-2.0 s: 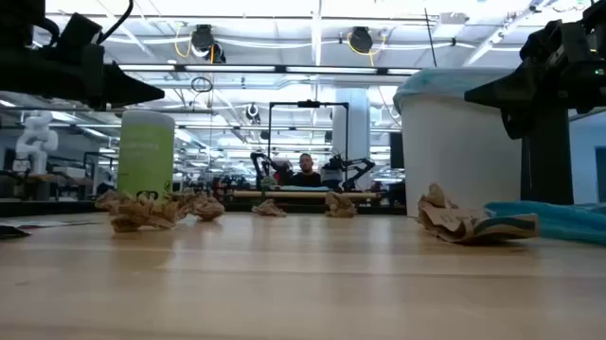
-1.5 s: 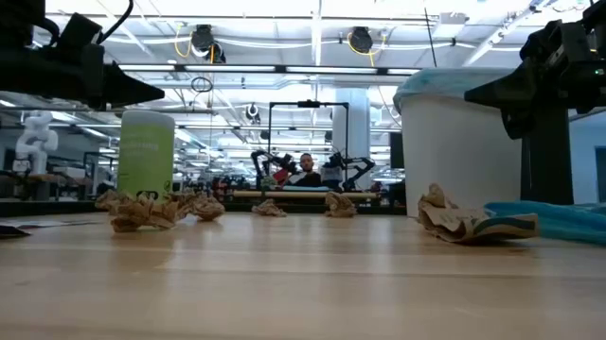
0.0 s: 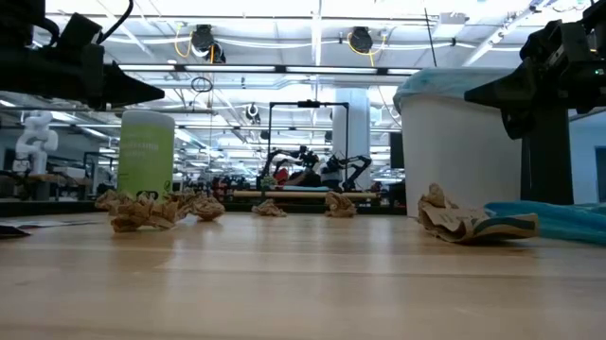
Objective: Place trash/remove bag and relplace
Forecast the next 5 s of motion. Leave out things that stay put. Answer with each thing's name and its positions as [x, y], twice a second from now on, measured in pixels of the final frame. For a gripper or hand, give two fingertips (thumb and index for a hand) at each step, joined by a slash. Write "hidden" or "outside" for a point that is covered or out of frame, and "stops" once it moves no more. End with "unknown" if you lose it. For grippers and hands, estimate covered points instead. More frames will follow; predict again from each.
crumpled brown paper: [438, 201] [438, 201] [438, 201] [438, 201] [436, 206] [395, 194] [352, 78] [405, 46] hidden hidden hidden
robot's left gripper: [166, 98]/[166, 98] [166, 98]/[166, 98] [166, 98]/[166, 98] [166, 98]/[166, 98] [166, 97]/[166, 97] [167, 89]/[167, 89] [167, 89]/[167, 89] [169, 88]/[169, 88] [172, 81]/[172, 81] [176, 69]/[176, 69] [179, 74]/[179, 74]
robot's right gripper: [466, 103]/[466, 103] [466, 100]/[466, 100] [464, 152]/[462, 156] [447, 168]/[446, 172] [432, 205]/[433, 206] [391, 183]/[391, 183] [353, 72]/[353, 72] [407, 42]/[407, 42] [443, 81]/[445, 80] [420, 27]/[429, 29] outside

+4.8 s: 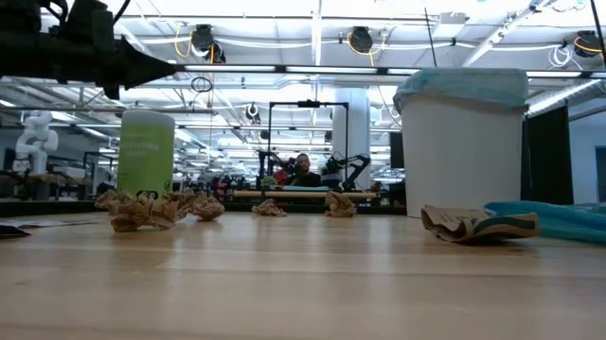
printed cardboard cup sleeve: [477, 225] [478, 221] [478, 217] [479, 212] [482, 220] [459, 223] [411, 126] [397, 44] hidden hidden hidden
white bin with blue liner: [462, 142] [462, 142] [462, 142] [462, 142] [462, 142] [462, 142] [462, 142] [462, 142] [462, 142] [442, 138] [423, 134]
robot's left gripper: [178, 72]/[178, 72] [179, 74]/[179, 74] [179, 75]/[179, 75] [180, 79]/[180, 79] [180, 83]/[180, 83] [180, 83]/[180, 83] [181, 81]/[181, 81] [201, 55]/[201, 55] [221, 88]/[221, 88] [223, 92]/[223, 92] [233, 85]/[233, 85]
robot's right gripper: outside [440, 37]/[435, 55] [456, 181]/[456, 192] [451, 236]/[450, 240] [448, 236]/[446, 242] [438, 230]/[438, 230] [383, 115]/[383, 115] [403, 8]/[403, 8] [439, 48]/[439, 48] [416, 99]/[416, 99] [407, 89]/[407, 89]

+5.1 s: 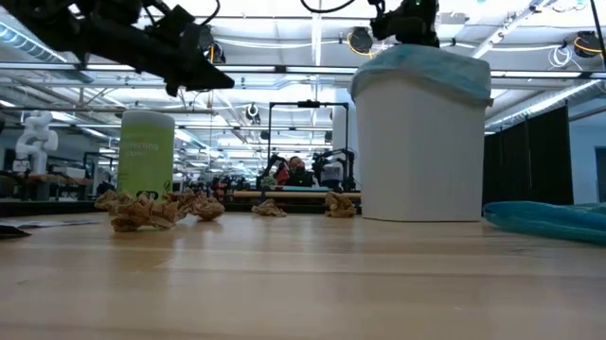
hand on the left: outside outside outside outside outside [8, 307]/[0, 279] outside [169, 18]/[132, 11] [163, 90]/[95, 71] outside outside
robot's left gripper: [237, 86]/[237, 86] [295, 122]/[298, 120] [324, 167]/[327, 168] [330, 182]/[334, 182] [330, 195]/[333, 196] [330, 193]/[332, 194] [327, 166]/[328, 166] [323, 168]/[322, 170] [319, 177]/[318, 180] [289, 159]/[289, 160] [276, 134]/[276, 134]
robot's right gripper: [411, 87]/[411, 87] [421, 58]/[423, 58] [422, 53]/[425, 54] [422, 53]/[425, 54] [418, 51]/[421, 53] [418, 51]/[421, 53] [418, 51]/[421, 53] [415, 50]/[418, 52] [400, 52]/[404, 55] [387, 98]/[387, 98] [376, 104]/[376, 104]

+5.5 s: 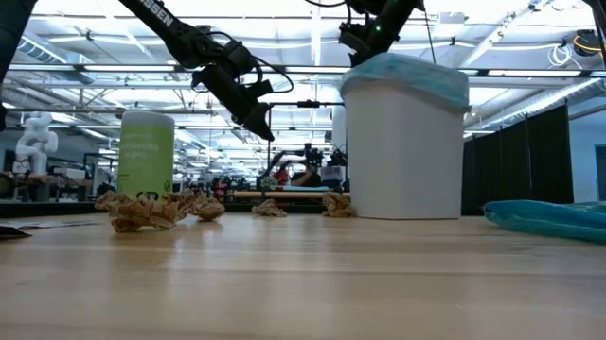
white bin with blue liner: [404, 137] [388, 135] [380, 134] stops
crumpled brown paper: [337, 206] [319, 206] [309, 206] [309, 207] [306, 184] [294, 143] [292, 93] [311, 87] [308, 90] [317, 31] [352, 20]
robot's left gripper: [274, 136]/[274, 136] [280, 137]/[280, 137] [290, 168]/[288, 168] [304, 186]/[302, 188] [297, 190]/[297, 191] [287, 143]/[287, 144] [278, 99]/[278, 99] [308, 80]/[308, 80] [307, 115]/[307, 115] [310, 24]/[310, 24] [354, 26]/[354, 25]
robot's right gripper: [350, 92]/[350, 92] [331, 80]/[331, 80] [331, 79]/[331, 79] [331, 80]/[331, 80] [330, 75]/[330, 75] [343, 62]/[343, 63] [356, 35]/[356, 35] [369, 7]/[369, 7] [385, 20]/[385, 20] [389, 22]/[389, 22] [385, 18]/[385, 18]

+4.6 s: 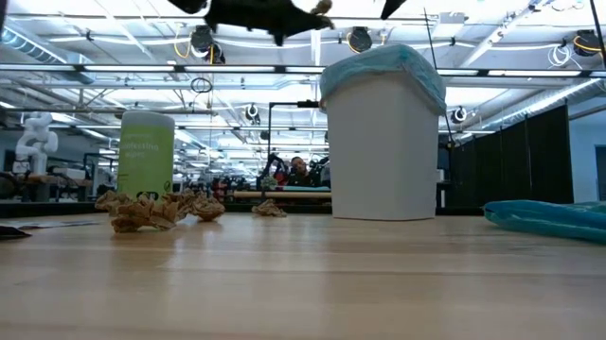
white bin with blue liner: [383, 133] [383, 133] [383, 133] [380, 132] [374, 130] [366, 127] [364, 124] [371, 122] [376, 123] [396, 126] [399, 127]
crumpled brown paper: [323, 11] [360, 22] hidden hidden hidden hidden hidden hidden hidden hidden hidden
robot's left gripper: [320, 19]/[320, 19] [356, 28]/[358, 25] [321, 22]/[323, 21] [299, 89]/[299, 89] [311, 101]/[311, 101] [310, 90]/[310, 90] [313, 91]/[313, 91] [300, 108]/[300, 108] [298, 105]/[298, 105] [309, 120]/[309, 120] [270, 162]/[271, 161]
robot's right gripper: [386, 20]/[386, 20] [385, 19]/[385, 19] [417, 35]/[419, 34] [444, 92]/[444, 92] [430, 87]/[430, 87] [444, 47]/[444, 47] [439, 35]/[439, 35] [441, 46]/[441, 46] [453, 39]/[453, 39] [448, 32]/[448, 32] [449, 33]/[449, 33]

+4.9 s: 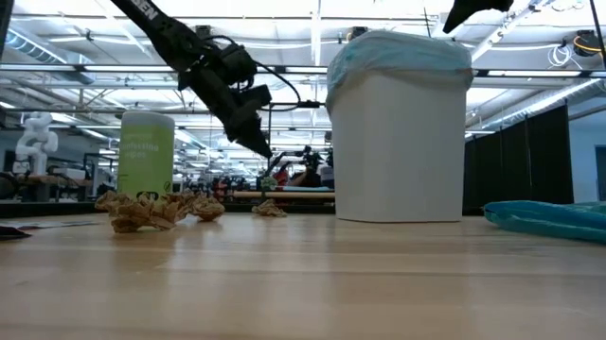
crumpled brown paper: [269, 209] [269, 209] [268, 201] [304, 137] [341, 73] [363, 34] hidden hidden hidden hidden hidden
large crumpled brown paper: [195, 206] [195, 206] [195, 206] [195, 206] [195, 206] [195, 206] [195, 206] [195, 206] [195, 206] [206, 208] [238, 211]
robot's left gripper: [271, 154]/[271, 154] [271, 194]/[275, 193] [266, 193]/[266, 193] [292, 43]/[292, 43] [348, 28]/[348, 27] [352, 15]/[354, 10] [258, 80]/[258, 80] [215, 132]/[215, 132] [197, 161]/[197, 161] [205, 199]/[205, 199] [197, 168]/[197, 168]
robot's right gripper: [449, 33]/[449, 33] [443, 34]/[443, 34] [437, 17]/[437, 17] outside [410, 8]/[410, 8] [411, 7]/[411, 7] [416, 11]/[416, 11] [415, 12]/[415, 12] outside outside [393, 47]/[393, 47]

